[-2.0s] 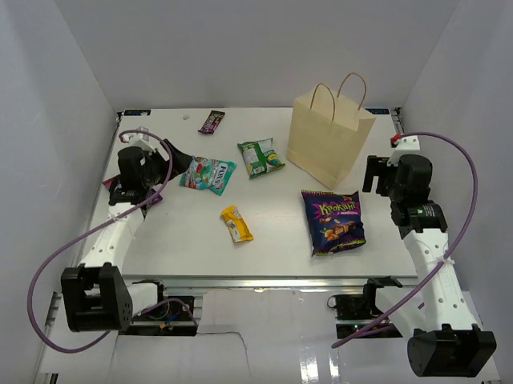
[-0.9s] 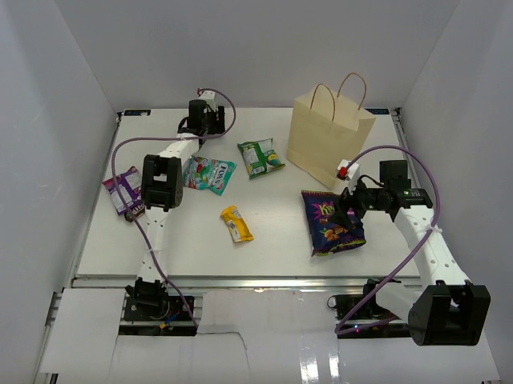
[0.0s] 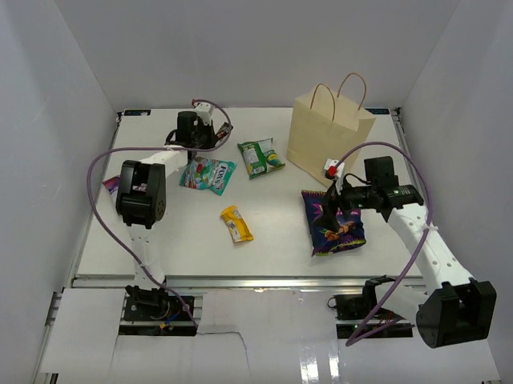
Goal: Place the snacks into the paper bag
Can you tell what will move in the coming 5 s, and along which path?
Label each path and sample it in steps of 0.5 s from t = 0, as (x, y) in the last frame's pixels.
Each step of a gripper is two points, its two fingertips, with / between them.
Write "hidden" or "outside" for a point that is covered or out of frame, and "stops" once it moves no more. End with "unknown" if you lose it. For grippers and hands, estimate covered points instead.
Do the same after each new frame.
small purple-brown candy packet: (219, 135) (239, 175) (244, 185) (259, 167) (310, 93) (354, 70) hidden hidden hidden hidden hidden
yellow snack packet: (236, 224) (236, 224) (236, 224) (236, 224) (236, 224) (236, 224) (236, 224) (237, 224) (246, 219) (269, 205) (275, 201)
robot's left gripper: (216, 139)/(217, 139) (236, 178)/(237, 178) (240, 186)/(240, 187) (232, 182)/(246, 188) (225, 179)/(242, 181) (199, 182)/(217, 173) (208, 194)/(223, 183) (225, 225)/(243, 216) (240, 218)/(245, 216) (271, 200)/(275, 198) (271, 194)/(280, 189)
robot's right gripper: (311, 222)/(320, 201) (259, 180)/(276, 176) (242, 173)/(255, 176) (249, 172)/(250, 173) (321, 67)/(322, 66) (355, 69)/(356, 69) (335, 103)/(360, 90) (341, 147)/(362, 125) (317, 206)/(323, 186) (266, 221)/(281, 211) (270, 206)/(272, 205)

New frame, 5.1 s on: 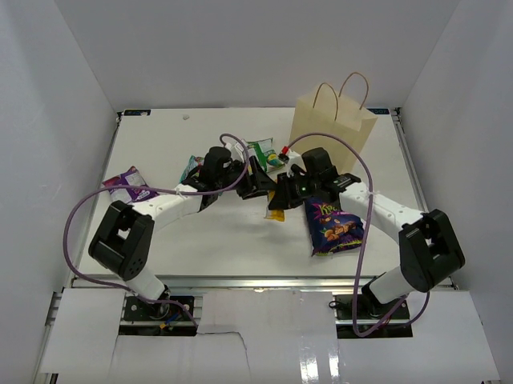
yellow snack packet: (276, 201) (333, 108) (366, 84) hidden hidden hidden hidden hidden hidden hidden hidden
purple and white snack pouch: (127, 190) (127, 190) (127, 190) (127, 190) (127, 190) (127, 190) (146, 186) (193, 177) (232, 198) (241, 203) (266, 156)
robot's left gripper: (267, 191)/(278, 186) (205, 161)/(223, 152) (174, 195)/(195, 179) (162, 213)/(182, 195) (136, 199)/(157, 184) (137, 182)/(151, 177) (154, 176)/(154, 176) (197, 171)/(197, 171) (235, 193)/(235, 193) (243, 196)/(243, 196) (218, 175)/(235, 175)
robot's right gripper: (269, 207)/(271, 205) (322, 114)/(325, 111) (353, 97)/(357, 95) (340, 118)/(356, 104) (347, 134)/(362, 118) (340, 157)/(353, 142) (332, 176)/(339, 158) (282, 198)/(287, 184) (232, 176)/(251, 177) (237, 187)/(239, 187) (257, 135)/(259, 133)

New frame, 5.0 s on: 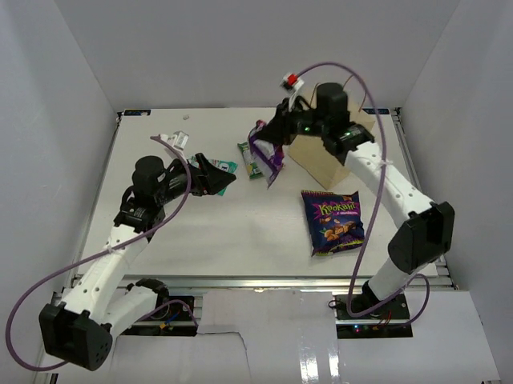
purple and white snack pouch: (267, 154) (346, 69) hidden hidden hidden hidden hidden hidden hidden hidden hidden
large dark blue Krokant bag: (333, 222) (333, 222) (333, 222) (333, 222) (333, 222) (333, 222) (332, 223) (329, 222) (329, 199) (335, 140) (345, 86)
robot's left gripper: (218, 175)/(235, 175) (196, 190)/(218, 182) (185, 202)/(206, 189) (171, 226)/(186, 205) (193, 209)/(210, 196) (205, 207)/(220, 195) (208, 207)/(221, 195) (210, 209)/(223, 197) (211, 208)/(224, 196) stops
robot's right gripper: (257, 135)/(259, 132) (348, 41)/(352, 37) (331, 86)/(333, 83) (333, 99)/(346, 83) (341, 184)/(356, 174) (341, 205)/(362, 207) (332, 209)/(350, 214) (331, 213)/(332, 213) (331, 192)/(331, 191) (343, 127)/(344, 125) (366, 38)/(367, 36)

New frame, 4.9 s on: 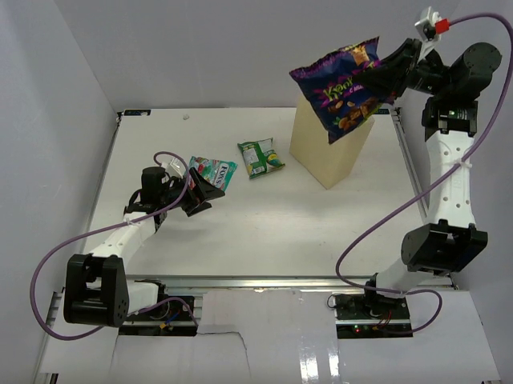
large dark blue Krokant bag: (343, 88) (350, 82) (344, 97) (341, 111) (338, 126) (337, 133) stops
green snack packet: (261, 158) (261, 158) (261, 158) (261, 158) (261, 158) (260, 158) (259, 160) (258, 162) (262, 162) (342, 82) (346, 102)
robot's left gripper: (211, 204)/(224, 193) (211, 204)/(224, 192) (211, 203)/(224, 192) (211, 202)/(224, 191) (206, 206)/(220, 193) (192, 212)/(208, 195) (190, 213)/(206, 196) (192, 213)/(208, 196) (192, 213)/(208, 196) (195, 211)/(211, 195) (196, 206)/(212, 190)
robot's right gripper: (355, 73)/(355, 71) (380, 18)/(383, 16) (332, 100)/(335, 99) (332, 95)/(352, 89) (285, 135)/(292, 118) (254, 167)/(275, 156) (255, 150)/(276, 144) (254, 157)/(258, 156) (251, 156)/(252, 155) (340, 71)/(342, 70) (350, 93)/(351, 92)

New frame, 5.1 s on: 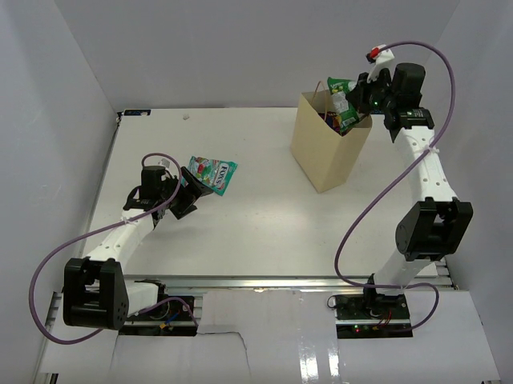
teal Fox's candy bag: (209, 174) (209, 174) (209, 174) (214, 169) (229, 173) (239, 193) (239, 193) (243, 190) (252, 194) (255, 211) (254, 209)
robot's left gripper: (196, 206)/(212, 190) (197, 205)/(212, 189) (194, 193)/(207, 174) (203, 179)/(207, 175) (217, 172)/(217, 172) (230, 187)/(231, 187) (209, 213)/(224, 199) (220, 193)/(228, 184) (233, 192)/(234, 192) (237, 207)/(238, 207) (238, 203)/(239, 202)
robot's right gripper: (347, 95)/(348, 95) (321, 120)/(340, 109) (335, 115)/(357, 93) (323, 155)/(337, 131) (297, 178)/(301, 152) (252, 190)/(266, 180) (253, 192)/(271, 181) (257, 196)/(275, 186) (257, 201)/(274, 190) (258, 206)/(278, 199) (259, 210)/(259, 210)

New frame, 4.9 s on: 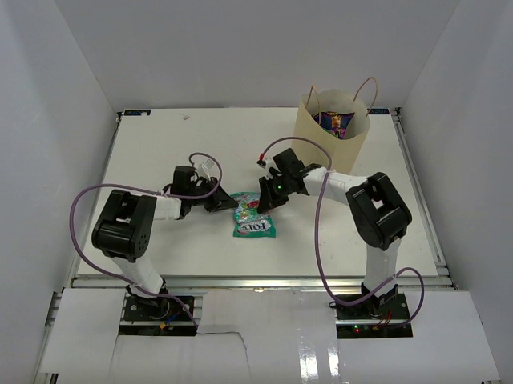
teal Fox's candy bag: (253, 214) (259, 182) (314, 83) (335, 79) (331, 109) (331, 123) stops
small purple-brown candy packet: hidden (145, 206) (145, 206) (145, 206) (145, 206) (145, 206) (147, 204) (147, 201) (175, 179) (225, 177) (247, 185)
robot's left gripper: (238, 204)/(239, 204) (234, 180)/(242, 179) (197, 137)/(218, 138) (150, 188)/(172, 173) (139, 207)/(156, 187) (135, 219)/(147, 196) (146, 221)/(156, 201) (155, 202)/(155, 202) (173, 186)/(173, 186) (237, 185)/(237, 185) (255, 195)/(255, 195)
robot's right gripper: (259, 211)/(260, 210) (266, 179)/(266, 178) (321, 74)/(323, 73) (350, 74)/(352, 73) (336, 110)/(338, 108) (343, 103)/(368, 89) (333, 124)/(354, 106) (326, 141)/(342, 121) (305, 175)/(308, 146) (249, 187)/(264, 176) (246, 181)/(252, 180)

